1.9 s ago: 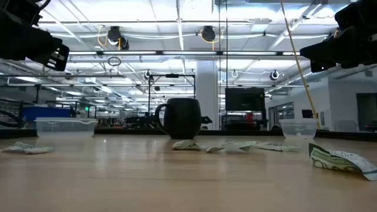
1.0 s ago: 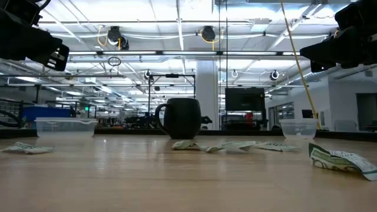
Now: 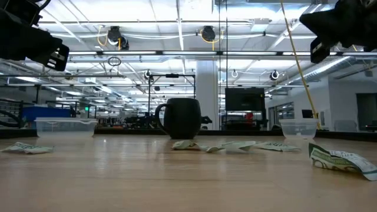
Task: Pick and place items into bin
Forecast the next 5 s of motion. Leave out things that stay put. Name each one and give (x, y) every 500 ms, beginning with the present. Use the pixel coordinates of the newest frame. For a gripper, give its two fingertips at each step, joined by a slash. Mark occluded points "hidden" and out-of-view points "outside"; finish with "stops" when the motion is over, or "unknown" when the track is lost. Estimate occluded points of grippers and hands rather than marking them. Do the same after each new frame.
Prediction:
robot's right gripper: (302, 31)/(302, 32) (302, 18)/(302, 18) (318, 15)/(316, 17) outside outside outside outside outside outside (306, 106)/(306, 106) (295, 94)/(295, 94)

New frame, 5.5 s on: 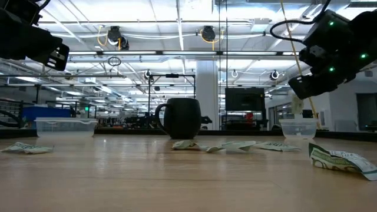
crumpled banknote: (297, 105) (299, 117) (299, 130) (299, 135) stops
robot's right gripper: (304, 95)/(304, 95) (308, 107)/(308, 107) (300, 110)/(301, 109) (280, 98)/(286, 98) (275, 59)/(271, 67) (302, 38)/(292, 48) outside/(372, 120) outside outside (370, 154)/(358, 149) (314, 149)/(312, 146)

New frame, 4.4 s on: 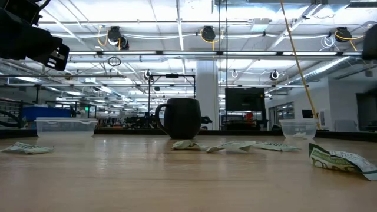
crumpled banknote: hidden (336, 143) (319, 143) (307, 143) (307, 143) (307, 144) (307, 142) (293, 138) (277, 131) (281, 113) (293, 105)
robot's right gripper: outside/(374, 153) (317, 147)/(315, 143) (296, 145)/(296, 144) (271, 102)/(271, 102) (296, 127)/(292, 127) (302, 143)/(297, 141) (303, 149)/(299, 147) (286, 141)/(286, 140) (270, 132)/(270, 132) (271, 101)/(271, 101) (293, 101)/(293, 101)

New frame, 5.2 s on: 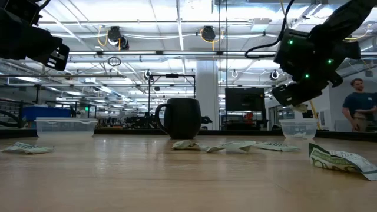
crumpled banknote: (296, 107) (293, 119) (297, 128) (298, 131) stops
crumpled banknote: (28, 148) (28, 148) (28, 148) (28, 148) (28, 148) (28, 148) (28, 148) (28, 148) (28, 148) (28, 148) (36, 148)
robot's left gripper: (60, 41)/(49, 35) (60, 41)/(49, 35) (60, 41)/(49, 35) (60, 41)/(49, 35) (60, 41)/(49, 35) (74, 29)/(66, 22) outside (84, 36)/(78, 26) (92, 51)/(81, 37) (57, 130)/(37, 129) (54, 153)/(33, 157)
robot's right gripper: (297, 103)/(297, 103) (294, 114)/(294, 114) (290, 115)/(295, 113) (242, 92)/(246, 93) (246, 47)/(244, 55) outside outside outside outside outside outside

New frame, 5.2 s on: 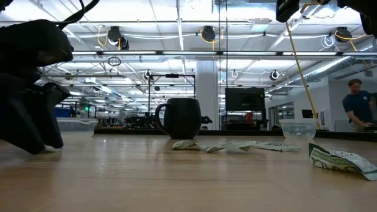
crumpled banknote: (40, 148) (51, 147) (58, 118) (65, 90) (71, 75) (66, 80) (66, 100) (67, 119) (66, 134) stops
robot's left gripper: (59, 151)/(41, 155) (63, 150)/(59, 151) (77, 134)/(74, 135) (82, 91)/(81, 92) (85, 72)/(86, 73) (82, 81)/(82, 81) (82, 108)/(83, 108) (76, 111)/(83, 112) (123, 86)/(128, 78) (135, 46)/(134, 31) (161, 69)/(159, 60)
robot's right gripper: outside outside outside outside outside outside outside outside (262, 1)/(255, 10) (253, 41)/(246, 48) (236, 32)/(231, 39)

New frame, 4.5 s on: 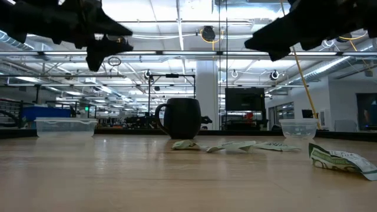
crumpled banknote: (188, 145) (188, 145) (188, 145) (188, 145) (189, 145) (190, 144) (165, 116) (122, 94) (95, 107) (78, 131) (78, 133)
robot's left gripper: (135, 46)/(134, 31) (161, 69)/(159, 60) (190, 115)/(189, 116) (193, 132)/(190, 136) (190, 143)/(189, 148) (189, 145)/(189, 146) (169, 115)/(169, 115) (126, 83)/(127, 83) (89, 103)/(90, 103) (82, 112)/(85, 114) (149, 72)/(154, 66)
robot's right gripper: (253, 41)/(246, 48) (236, 32)/(231, 39) (240, 29)/(234, 37) (242, 28)/(235, 36) (241, 27)/(234, 35) (241, 27)/(234, 35) (242, 29)/(235, 36) (243, 31)/(236, 39) (244, 36)/(238, 43) (245, 38)/(238, 44) (254, 75)/(245, 80)

